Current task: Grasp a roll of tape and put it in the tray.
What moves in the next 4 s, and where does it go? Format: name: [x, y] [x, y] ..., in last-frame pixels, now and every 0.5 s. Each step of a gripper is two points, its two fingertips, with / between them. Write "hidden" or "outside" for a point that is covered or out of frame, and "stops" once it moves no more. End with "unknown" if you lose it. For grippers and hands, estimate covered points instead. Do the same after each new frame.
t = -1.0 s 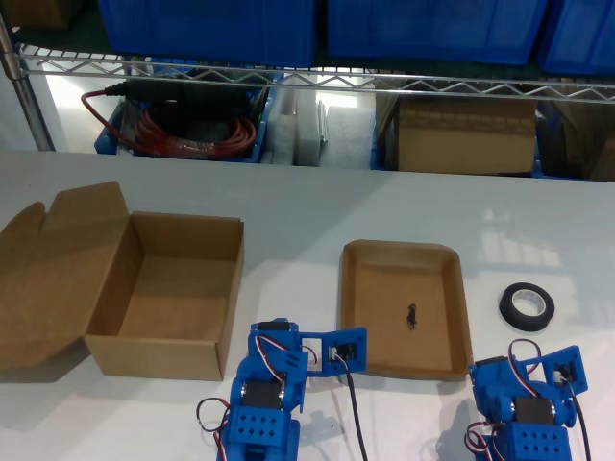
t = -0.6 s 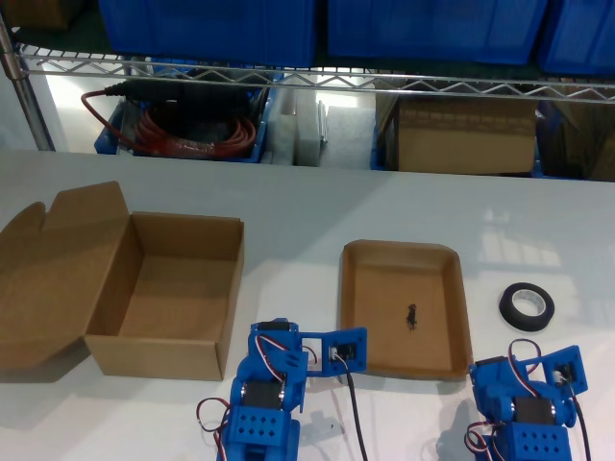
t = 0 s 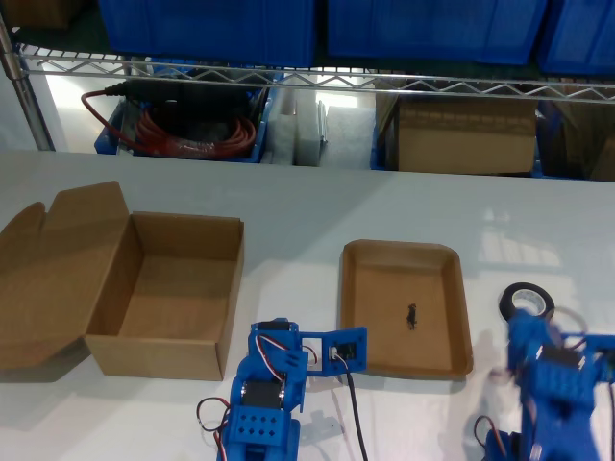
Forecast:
black tape roll: [527, 306] [527, 306] [523, 307] [479, 281] [435, 266] [392, 296] [386, 312] stops
right gripper: [513, 357]/[529, 357] [529, 307]/[556, 325] [530, 311]/[543, 321] [487, 286]/[500, 294] [443, 271]/[455, 279] [402, 295]/[416, 303] [424, 297]/[444, 307] [499, 338]/[511, 339] [501, 386]/[510, 386]

